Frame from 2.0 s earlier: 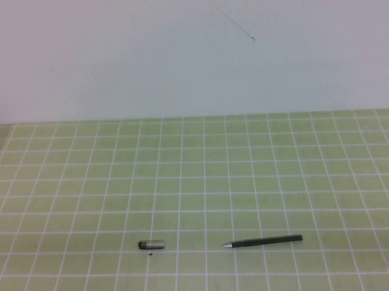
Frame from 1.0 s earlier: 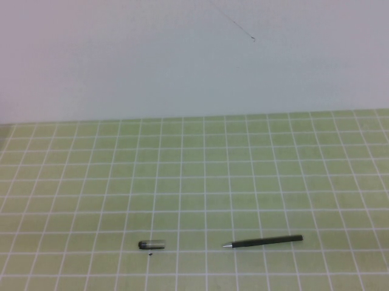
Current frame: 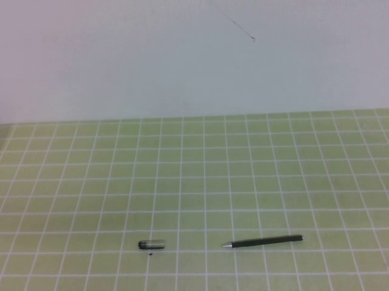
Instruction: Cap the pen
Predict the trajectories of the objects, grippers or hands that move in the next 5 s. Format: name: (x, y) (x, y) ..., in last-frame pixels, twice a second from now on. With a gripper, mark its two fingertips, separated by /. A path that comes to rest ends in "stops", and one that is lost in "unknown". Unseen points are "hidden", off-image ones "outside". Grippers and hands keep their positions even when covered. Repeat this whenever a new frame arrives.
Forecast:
black pen: (263, 241) (263, 241) (263, 241) (263, 241) (263, 241) (263, 240) (264, 231) (268, 223) (288, 211) (308, 199) (321, 192)
robot's left gripper: outside (25, 225)/(25, 225) (58, 189)/(58, 189) (77, 156)/(99, 170) (79, 164)/(96, 180) (76, 156)/(92, 169) (89, 159)/(96, 165) (107, 163)/(124, 181) (133, 198)/(133, 221) (148, 219)/(145, 241) (146, 240)/(143, 252)
robot's right gripper: outside outside (351, 208)/(351, 208) (309, 210)/(309, 207) (296, 246)/(289, 223) (293, 255)/(287, 233) (293, 242)/(292, 238) (290, 217)/(289, 214) (317, 217)/(317, 214) (347, 209)/(348, 207) (346, 210)/(347, 207)

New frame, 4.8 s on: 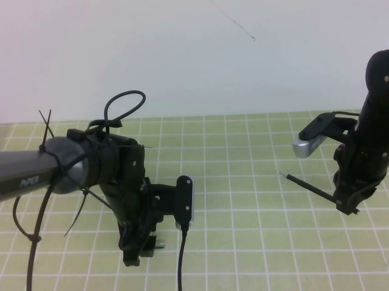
black pen: (320, 192) (323, 193) (300, 163) (244, 164) (235, 207) (227, 250) (222, 267) (221, 268) (218, 267) (215, 265) (214, 267)
translucent pen cap with black clip: (152, 244) (151, 244) hidden hidden hidden (151, 219) (151, 218) (151, 219) (150, 223) (149, 228) (149, 225)
robot's left gripper: (148, 233)/(142, 255) (144, 241)/(144, 241) (152, 168)/(152, 168) (129, 147)/(129, 147) (125, 172)/(125, 172) (140, 203)/(140, 203) (149, 214)/(149, 214) (148, 214)/(148, 214) (148, 215)/(148, 215) (147, 222)/(147, 222) (148, 216)/(148, 216)
robot's right gripper: (345, 210)/(347, 207) (348, 209)/(350, 207) (320, 185)/(322, 183) (275, 192)/(277, 189) (265, 284)/(267, 280) outside outside outside outside outside outside

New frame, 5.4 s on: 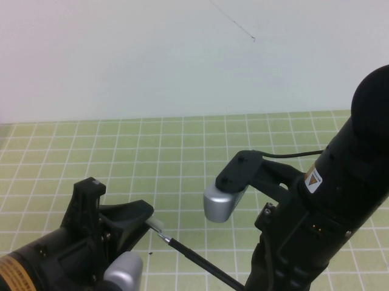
black pen: (212, 268) (212, 269) (212, 270) (210, 272) (208, 272) (208, 272) (207, 273) (202, 275) (196, 270) stops
translucent pen cap with black clip: (150, 222) (146, 222) (144, 224) (142, 230) (144, 230) (143, 231) (145, 231) (143, 239) (143, 236) (149, 238) (155, 241)
robot's left gripper: (147, 218)/(147, 218) (142, 215)/(142, 215) (142, 216)/(142, 216) (140, 223)/(140, 224) (142, 224)/(142, 224) (141, 226)/(141, 226) (144, 226)/(144, 226) (141, 231)/(141, 231) (141, 231)/(141, 231) (144, 226)/(144, 226) (162, 248)/(162, 248)
robot's right gripper: outside outside outside outside outside outside outside outside outside (218, 280)/(219, 277) outside/(225, 290)

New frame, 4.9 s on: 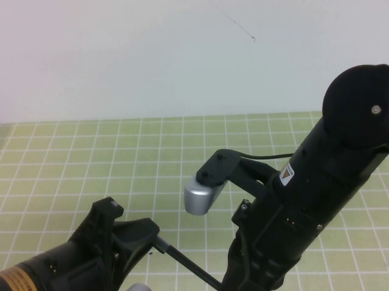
black pen: (194, 269) (194, 267) (196, 270) (186, 246) (246, 176) (241, 187) (236, 197) (232, 206) stops
translucent pen cap with black clip: (154, 241) (156, 241) (157, 244) (153, 222) (229, 145) (227, 158) (225, 171) (224, 181) stops
robot's left gripper: (161, 244)/(159, 248) (165, 252)/(165, 252) (168, 250)/(166, 256) (158, 210)/(153, 241) (115, 162)/(115, 162) outside outside outside outside outside outside
robot's right gripper: outside/(224, 289) outside/(224, 289) outside/(226, 290) (215, 272)/(217, 269) (255, 199)/(258, 198) (243, 222)/(246, 222) (230, 219)/(247, 219) (221, 188)/(232, 187) (247, 134)/(247, 134) outside outside

